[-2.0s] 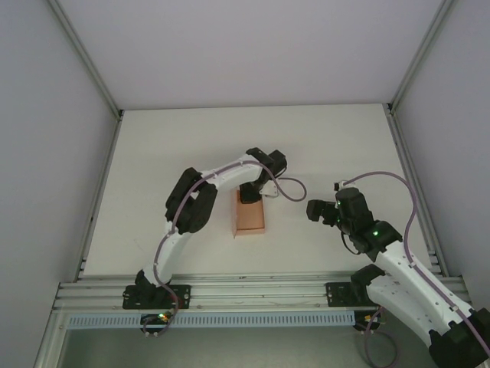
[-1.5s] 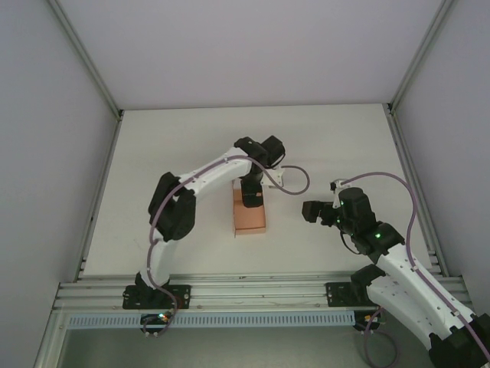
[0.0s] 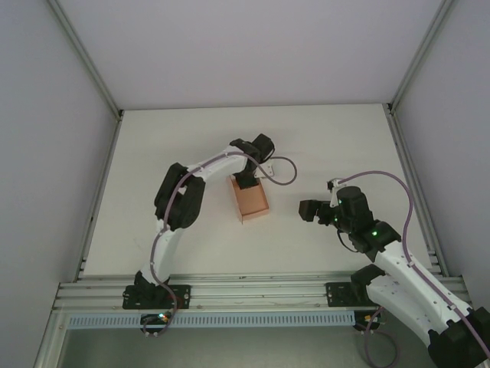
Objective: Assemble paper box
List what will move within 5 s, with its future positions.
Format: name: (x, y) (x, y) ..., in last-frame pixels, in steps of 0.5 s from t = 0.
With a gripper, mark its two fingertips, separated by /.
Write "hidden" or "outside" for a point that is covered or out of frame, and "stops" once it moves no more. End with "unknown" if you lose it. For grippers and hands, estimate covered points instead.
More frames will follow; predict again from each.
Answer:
salmon-pink paper box: (249, 197) (262, 180) (266, 182) (268, 182) (266, 182) (269, 182) (260, 189) (239, 210) (248, 215) stops
robot's left gripper: (246, 178)/(247, 178) (255, 152)/(255, 152) (254, 146)/(254, 147) (249, 144)/(250, 145) (244, 147)/(245, 147) (255, 150)/(256, 150) (253, 158)/(254, 158) (250, 187)/(250, 187) (251, 197)/(251, 198) (255, 178)/(257, 204) (209, 142)/(232, 159)
robot's right gripper: (303, 202)/(328, 202) (279, 189)/(303, 193) (281, 177)/(300, 184) (285, 169)/(285, 170) (284, 171)/(284, 171) (282, 170)/(294, 176) (279, 167)/(303, 174) (315, 186)/(339, 195) (316, 194)/(340, 204) (309, 199)/(334, 206) (271, 187)/(292, 173)

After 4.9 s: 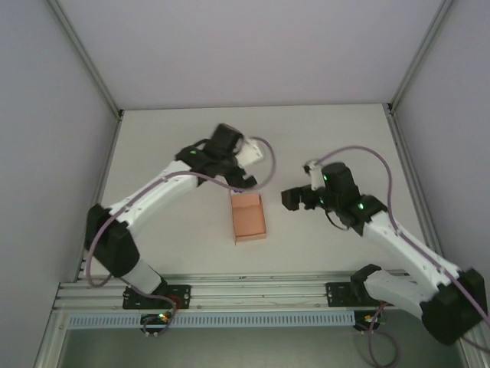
salmon-pink paper box: (248, 216) (248, 216) (247, 211) (234, 205) (228, 198) (231, 192) (244, 175) (260, 136) (258, 137) (255, 147) (253, 161)
robot's left gripper: (239, 150)/(254, 176) (156, 188)/(183, 182) (158, 195)/(184, 188) (161, 195)/(187, 188) (163, 195)/(188, 189) (165, 197)/(190, 191) (162, 193)/(187, 186) (211, 173)/(229, 173) (224, 163)/(241, 166) (224, 169)/(244, 175) (198, 174)/(224, 178)
robot's right gripper: (284, 192)/(308, 185) (249, 200)/(253, 182) (244, 199)/(245, 187) (244, 198)/(244, 197) (250, 198)/(250, 197) (252, 194)/(253, 193) (274, 182)/(274, 181) (255, 159)/(255, 159) (243, 163)/(244, 163) (245, 172)/(245, 172) (266, 175)/(267, 175)

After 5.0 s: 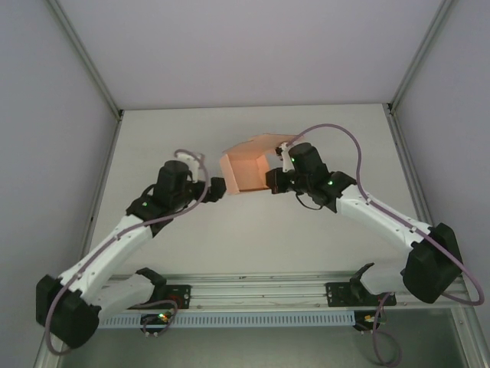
salmon-pink paper box: (253, 161) (256, 176) (260, 190) (260, 193) (258, 196) (253, 192) (252, 191) (254, 185) (254, 163) (249, 147) (245, 145)
robot's left gripper: (196, 174)/(222, 178) (166, 195)/(195, 191) (176, 192)/(203, 189) (200, 176)/(225, 181) (198, 184)/(223, 189) (195, 186)/(220, 191) (192, 187)/(217, 191) (191, 187)/(217, 191) (180, 187)/(205, 187) (211, 172)/(230, 181) (215, 161)/(233, 171)
robot's right gripper: (267, 175)/(268, 175) (287, 204)/(287, 204) (272, 205)/(288, 204) (281, 182)/(306, 178) (275, 201)/(291, 202) (275, 200)/(282, 200) (267, 195)/(278, 194) (273, 192)/(274, 192) (266, 183)/(267, 183) (238, 171)/(238, 171) (232, 173)/(232, 173)

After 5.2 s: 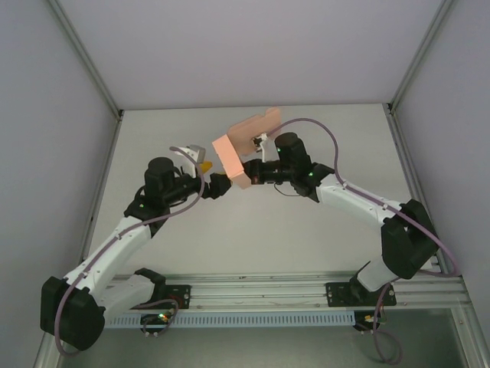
salmon-pink paper box: (243, 145) (254, 148) (260, 156) (245, 190) (246, 191) (244, 191) (242, 191) (241, 190) (241, 187) (242, 184) (242, 182)
robot's left gripper: (214, 162)/(233, 172) (211, 169)/(232, 179) (189, 193)/(213, 197) (182, 198)/(208, 200) (182, 197)/(208, 199) (184, 190)/(209, 192) (178, 194)/(203, 195) (191, 191)/(215, 193) (199, 175)/(221, 178) (224, 171)/(224, 171) (223, 170)/(223, 170)
robot's right gripper: (233, 172)/(234, 172) (243, 173)/(244, 173) (276, 172)/(277, 172) (266, 200)/(270, 199) (258, 190)/(282, 187) (260, 195)/(277, 192) (258, 199)/(268, 198) (255, 194)/(269, 191) (260, 193)/(261, 193) (259, 194)/(259, 194) (258, 188)/(259, 188)

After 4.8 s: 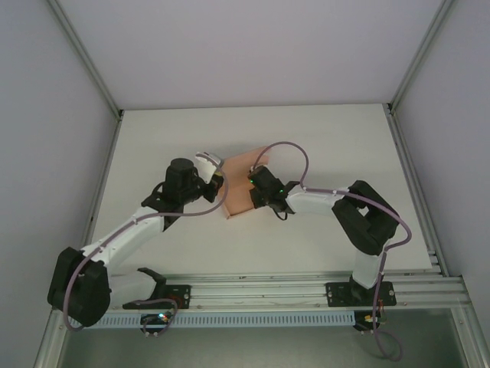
salmon-pink paper box: (242, 182) (242, 181) (245, 183) (249, 188) (254, 197) (258, 205) (258, 205) (257, 198) (257, 181) (255, 182) (254, 187)
robot's left gripper: (224, 172)/(224, 172) (223, 171)/(223, 171) (225, 178)/(225, 178) (228, 185)/(228, 185) (239, 192)/(241, 195) (230, 186)/(239, 201) (229, 190)/(232, 195) (231, 184)/(231, 184) (237, 167)/(237, 167) (236, 169)/(236, 169) (235, 181)/(237, 181)
robot's right gripper: (259, 190)/(260, 190) (259, 190)/(260, 189) (252, 189)/(270, 183) (259, 196)/(284, 187) (283, 194)/(309, 185) (278, 192)/(299, 174) (277, 186)/(285, 174) (283, 181)/(284, 181) (277, 165)/(277, 165) (271, 174)/(272, 174) (272, 183)/(272, 183)

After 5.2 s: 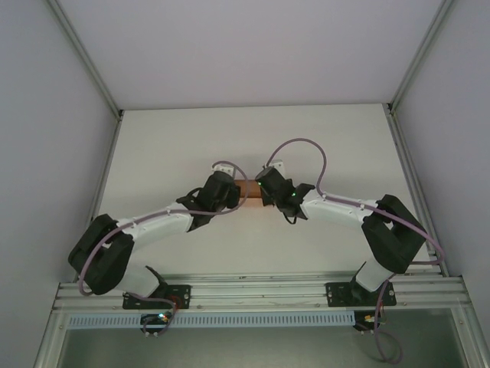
salmon-pink paper box: (253, 189) (249, 195) (245, 200) (246, 203) (253, 202) (251, 200) (248, 198) (249, 197) (255, 196) (263, 196) (272, 196)
robot's left gripper: (233, 186)/(239, 187) (224, 190)/(244, 194) (202, 183)/(227, 178) (220, 193)/(233, 188) (228, 192)/(235, 189) (228, 189)/(232, 187) (224, 189)/(226, 188) (224, 189)/(226, 187) (227, 172)/(248, 179) (251, 190)/(264, 217) (253, 191)/(262, 210)
robot's right gripper: (272, 186)/(272, 186) (268, 191)/(269, 191) (267, 203)/(269, 202) (265, 206)/(269, 204) (271, 219)/(293, 207) (272, 194)/(296, 194) (255, 185)/(275, 189) (246, 186)/(254, 190) (263, 179)/(269, 184) (270, 183)/(276, 192) (274, 185)/(280, 195)

